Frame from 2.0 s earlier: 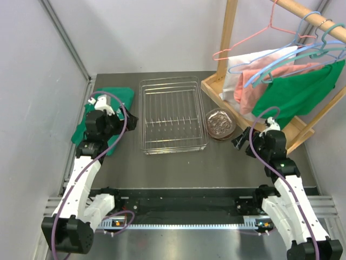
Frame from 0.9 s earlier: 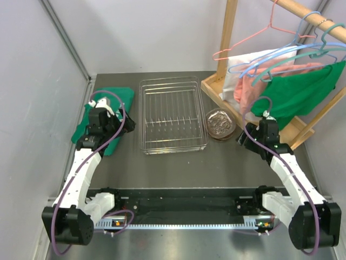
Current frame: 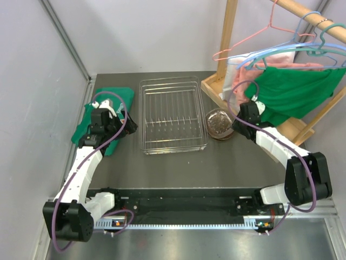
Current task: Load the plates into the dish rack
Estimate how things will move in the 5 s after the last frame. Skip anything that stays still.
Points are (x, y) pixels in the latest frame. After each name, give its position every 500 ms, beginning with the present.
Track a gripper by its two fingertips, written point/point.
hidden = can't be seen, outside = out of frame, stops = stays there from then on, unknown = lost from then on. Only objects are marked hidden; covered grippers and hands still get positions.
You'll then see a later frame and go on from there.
clear glass plate: (220, 123) (220, 123) (220, 123) (221, 126) (220, 127) (220, 127) (219, 131) stops
brown glass plate: (221, 125) (221, 125) (221, 125) (221, 127) (220, 128) (220, 128) (220, 132) (220, 133) stops
robot's left gripper: (121, 133)/(137, 126) (121, 134)/(137, 128) (121, 134)/(137, 128) (121, 135)/(137, 128) (122, 136)/(138, 130) stops
robot's right gripper: (233, 125)/(237, 127) (234, 126)/(237, 128) (235, 128)/(236, 128) (237, 129)/(238, 130) (232, 134)/(235, 135) (231, 135)/(234, 136) (234, 136)/(235, 136) (235, 137)/(236, 137) (236, 136)/(236, 136) (238, 134)/(238, 134) (236, 133)/(236, 133)

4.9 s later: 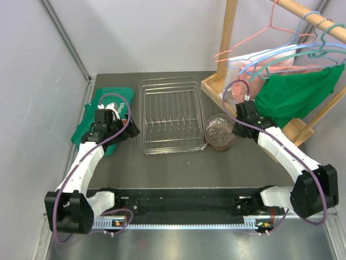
clear glass plate: (221, 131) (221, 133) (221, 135) (222, 135) (223, 135) (224, 136) (226, 135) (227, 134) (227, 133) (223, 134) (220, 139)
green cloth on hanger: (296, 95) (295, 95) (295, 95) (295, 95) (297, 94) (300, 94) (301, 95) (303, 94) (306, 93) (306, 92) (300, 91)
robot's left gripper: (123, 138)/(139, 132) (123, 139)/(139, 132) (123, 139)/(139, 132) (123, 139)/(139, 133) (123, 139)/(139, 133) (125, 139)/(140, 132) (126, 136)/(142, 130) (129, 132)/(144, 126) (137, 129)/(150, 122) (151, 127)/(162, 122) (168, 125)/(179, 120)
robot's right gripper: (236, 132)/(236, 132) (234, 139)/(237, 139) (236, 138)/(236, 138) (238, 135)/(238, 135) (241, 135)/(241, 135) (240, 136)/(240, 136) (242, 134)/(242, 134) (244, 134)/(244, 134) (244, 134)/(244, 134) (242, 133)/(242, 133) (234, 133)/(234, 133)

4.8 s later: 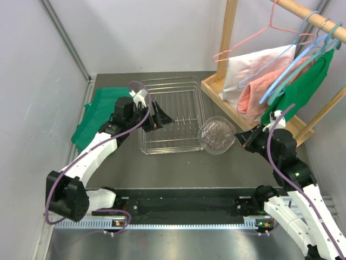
clear glass plate: (217, 135) (226, 145) (243, 162) (248, 166) (248, 167) (248, 167) (249, 167) (247, 158) (248, 156) (249, 159) (249, 159)
green cloth on hanger: (302, 90) (298, 93) (295, 95) stops
robot's left gripper: (163, 125)/(174, 120) (181, 127)/(191, 123) (189, 135)/(200, 132) (187, 137)/(198, 135) (182, 137)/(195, 137) (181, 137)/(194, 138) (179, 136)/(193, 138) (178, 136)/(192, 137) stops
robot's right gripper: (236, 133)/(236, 133) (230, 131)/(230, 131) (228, 137)/(228, 137) (243, 149)/(257, 159) (253, 152)/(266, 166) (248, 163)/(260, 178) (247, 157)/(254, 167) (244, 145)/(251, 155) (245, 140)/(253, 150) (254, 138)/(263, 148) (251, 158)/(260, 172)

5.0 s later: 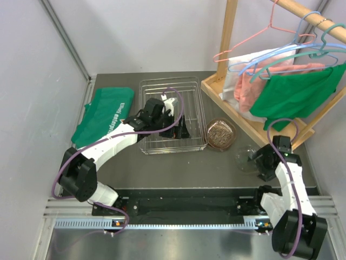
clear glass plate: (249, 159) (245, 154) (243, 154) (251, 147) (240, 136) (217, 135) (203, 132) (195, 130) (187, 129) (165, 125) (144, 122)
robot's left gripper: (176, 135)/(190, 137) (175, 134)/(190, 136) (174, 135)/(189, 137) (174, 134)/(188, 136) (177, 130)/(191, 131) (186, 126)/(198, 125) (184, 132)/(197, 130) (188, 131)/(191, 131) (180, 129)/(181, 129) (157, 123)/(158, 123) (131, 118)/(133, 118)
robot's right gripper: (250, 161)/(259, 175) (249, 164)/(251, 169) (252, 166)/(252, 166) (261, 159)/(261, 159) (251, 146)/(252, 147) (229, 142)/(229, 142) (216, 137)/(216, 137) (210, 135)/(210, 135) (206, 133)/(210, 134) (207, 133)/(217, 137) (209, 132)/(221, 136)

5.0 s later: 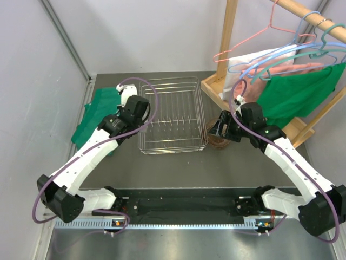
clear glass plate: (143, 122) (144, 120) (145, 120) (145, 123) (146, 126) (146, 128) stops
robot's left gripper: (131, 118)/(133, 118) (127, 118)/(128, 118) (131, 119)/(132, 119) (134, 121)/(135, 121) (133, 123)/(141, 123) (127, 119)/(147, 117) (136, 117)/(156, 115) (141, 122)/(160, 120) (142, 123)/(161, 120) (142, 124)/(161, 122) (143, 125)/(162, 123)
robot's right gripper: (209, 132)/(221, 136) (210, 134)/(222, 137) (209, 135)/(221, 138) (209, 135)/(222, 138) (209, 135)/(221, 139) (217, 135)/(232, 140) (231, 135)/(241, 139) (231, 135)/(236, 136) (234, 136)/(235, 136) (237, 137)/(237, 137) (237, 139)/(239, 139)

